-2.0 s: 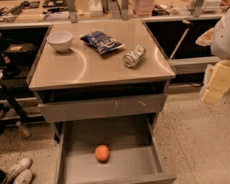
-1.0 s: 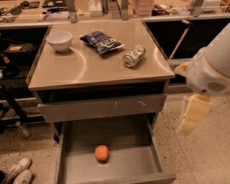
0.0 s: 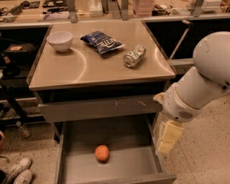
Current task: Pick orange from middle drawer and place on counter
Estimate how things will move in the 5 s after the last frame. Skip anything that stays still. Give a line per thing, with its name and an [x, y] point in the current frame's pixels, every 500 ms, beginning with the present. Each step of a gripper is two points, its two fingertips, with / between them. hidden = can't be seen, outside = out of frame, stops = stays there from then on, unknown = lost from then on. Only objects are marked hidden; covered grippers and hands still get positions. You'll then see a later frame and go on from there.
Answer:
robot gripper with yellow fingers: [161, 155]/[153, 98] [145, 153]/[143, 105] [137, 155]/[137, 111] [132, 158]/[133, 115] [126, 159]/[128, 118] [121, 160]/[123, 122] [113, 162]/[116, 127] [107, 164]/[113, 131] [104, 166]/[110, 134] [101, 168]/[108, 136] [99, 168]/[106, 136]

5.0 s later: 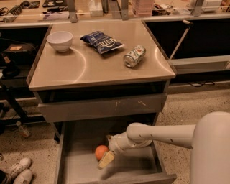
orange: [102, 153] [102, 153] [102, 153] [101, 155] [100, 156] [99, 157] [96, 158] [92, 154] [88, 149] [86, 137] [85, 130]
robot gripper with yellow fingers: [99, 168]/[106, 136] [98, 170]/[105, 139] [97, 169]/[104, 142] [97, 166]/[102, 145] [97, 164]/[100, 147] [95, 165]/[98, 149] [92, 167]/[95, 150] [88, 164]/[91, 146] [84, 160]/[88, 141] [80, 148]/[85, 128] [79, 141]/[84, 121]

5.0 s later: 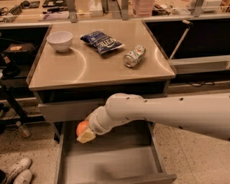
orange: [85, 130] [86, 120] [86, 105] [85, 89] [82, 77] [77, 67] [72, 60] [70, 59] [69, 62] stops
robot gripper with yellow fingers: [79, 141]/[84, 121] [80, 131]/[85, 111] [79, 117]/[85, 97] [78, 100]/[84, 81] [75, 87]/[81, 69] [71, 77]/[77, 59] [67, 69]/[73, 53] [65, 68]/[70, 53] [64, 70]/[69, 55] stops

